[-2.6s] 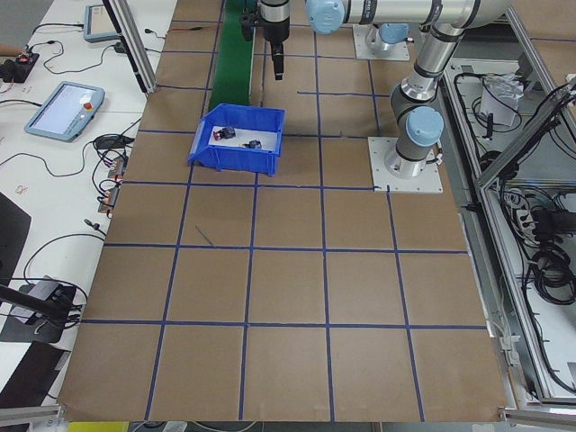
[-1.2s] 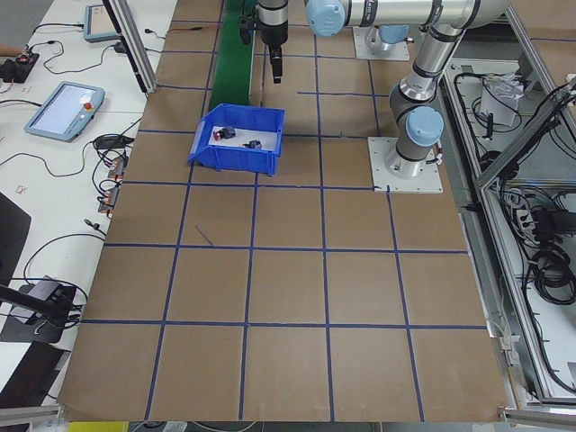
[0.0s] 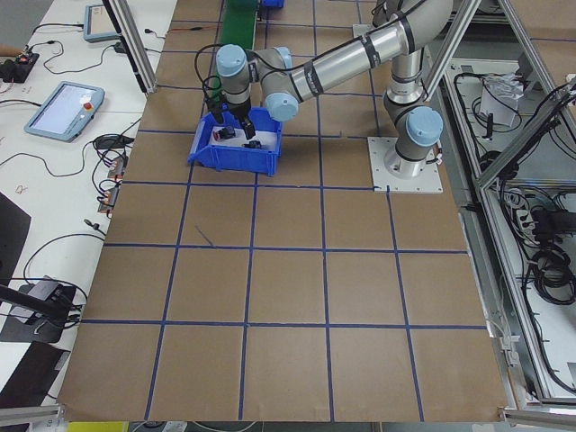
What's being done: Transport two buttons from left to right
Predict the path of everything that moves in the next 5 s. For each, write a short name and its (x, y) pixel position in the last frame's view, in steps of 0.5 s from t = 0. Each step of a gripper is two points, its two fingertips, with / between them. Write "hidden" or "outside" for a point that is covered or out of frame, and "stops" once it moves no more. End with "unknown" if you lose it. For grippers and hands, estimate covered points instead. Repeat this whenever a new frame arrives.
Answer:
yellow push button: (252, 145) (252, 145) (252, 145) (250, 142) (243, 130) (236, 118) (235, 107) (234, 97) (232, 93) (229, 93) (227, 94)
robot's left gripper: (249, 140)/(238, 121) (262, 144)/(250, 129) (255, 151)/(245, 136) (254, 153)/(247, 142) (246, 145)/(244, 139) (238, 122)/(236, 116) (237, 101)/(238, 95) (235, 101)/(236, 95) (229, 95)/(229, 89) (224, 97)/(225, 90) (227, 101)/(228, 93)

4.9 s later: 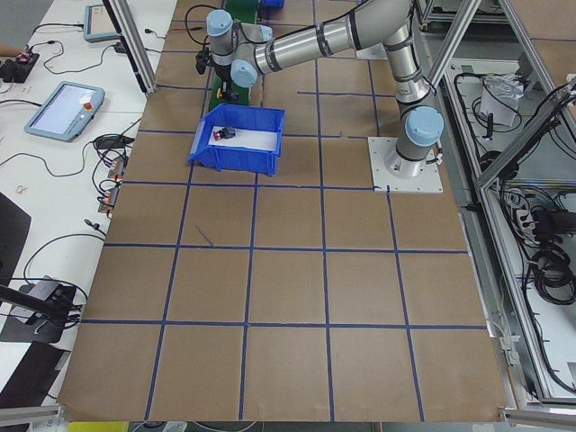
red push button: (224, 134) (224, 134) (224, 134) (224, 134) (224, 134) (224, 134) (224, 134) (221, 131) (219, 129) (218, 119) (222, 90)
robot's left gripper: (227, 101)/(228, 94) (226, 95)/(228, 79) (217, 111)/(217, 91) (219, 131)/(214, 112) (221, 137)/(215, 118) (225, 144)/(217, 125) (232, 146)/(223, 128) (232, 145)/(225, 131) (225, 142)/(222, 133) (224, 131)/(221, 122) (226, 96)/(225, 87)

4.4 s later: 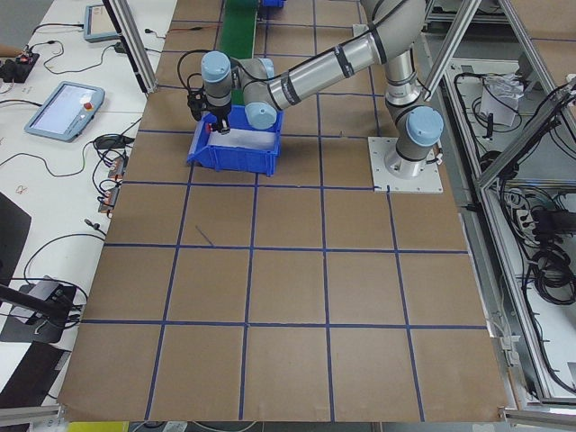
red push button: (217, 127) (221, 93) (224, 92) (226, 95) (228, 97) (229, 97) (229, 96) (230, 95) (230, 93) stops
robot's left gripper: (223, 134)/(220, 125) (226, 101)/(224, 92) (231, 92)/(231, 84) (232, 102)/(234, 94) (231, 106)/(233, 99) (231, 108)/(233, 99) (232, 104)/(235, 85) (266, 87)/(265, 67) (278, 85)/(278, 67) stops

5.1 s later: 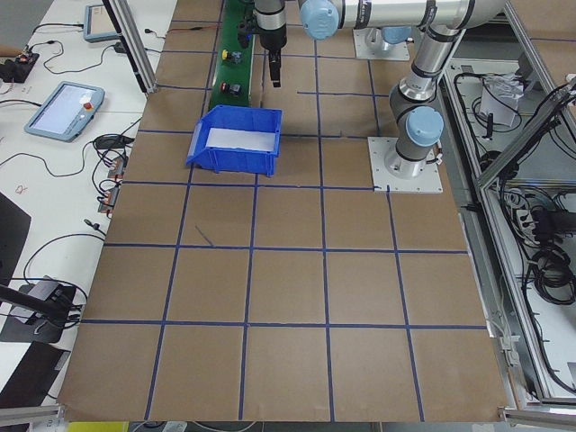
yellow push button: (231, 56) (232, 54) (232, 52) (232, 50) (232, 49) (232, 47) (233, 45) (233, 44) (233, 42) (233, 41) hidden
red push button: (230, 88) (231, 86) (231, 84) (231, 82) (231, 80) (231, 78) (231, 76) (232, 74) (232, 72) stops
robot's right gripper: (271, 4)/outside (250, 16)/(250, 5) (240, 21)/(241, 10) (235, 19)/(237, 9) (229, 25)/(231, 15) (227, 36)/(229, 26) (228, 41)/(230, 30) (227, 48)/(229, 37) (227, 50)/(229, 40) (227, 49)/(229, 41) (229, 38)/(229, 34)

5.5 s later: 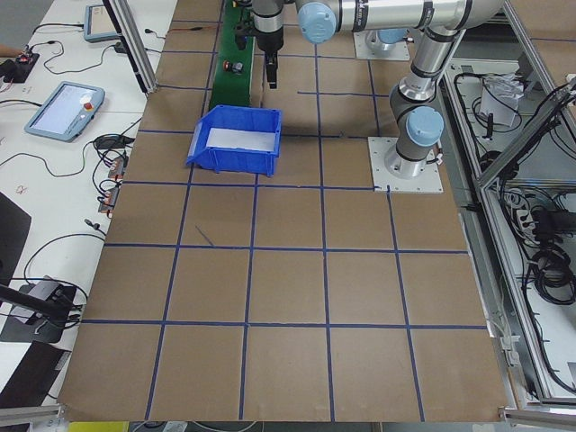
red push button: (233, 67) (233, 65) (233, 63) (233, 61) (234, 59) (234, 57) (234, 55) (234, 53) (235, 51) stops
robot's right gripper: (237, 7)/(237, 3) outside outside outside outside outside outside outside outside (246, 6)/outside (247, 14)/(251, 2)

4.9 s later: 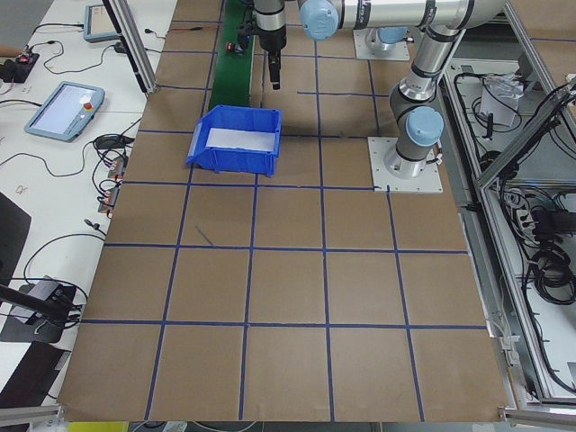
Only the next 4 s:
red push button: (235, 48) (235, 45) (236, 43) (236, 41) (236, 39) (237, 37) (238, 31) (240, 24) (241, 18)
robot's right gripper: (247, 13)/(251, 1) (244, 20)/(247, 8) (240, 27)/(243, 16) (239, 29)/(243, 18) (238, 34)/(242, 23) (234, 38)/(237, 28) (231, 42)/(235, 32) (233, 43)/(235, 37) (238, 21)/(239, 16)

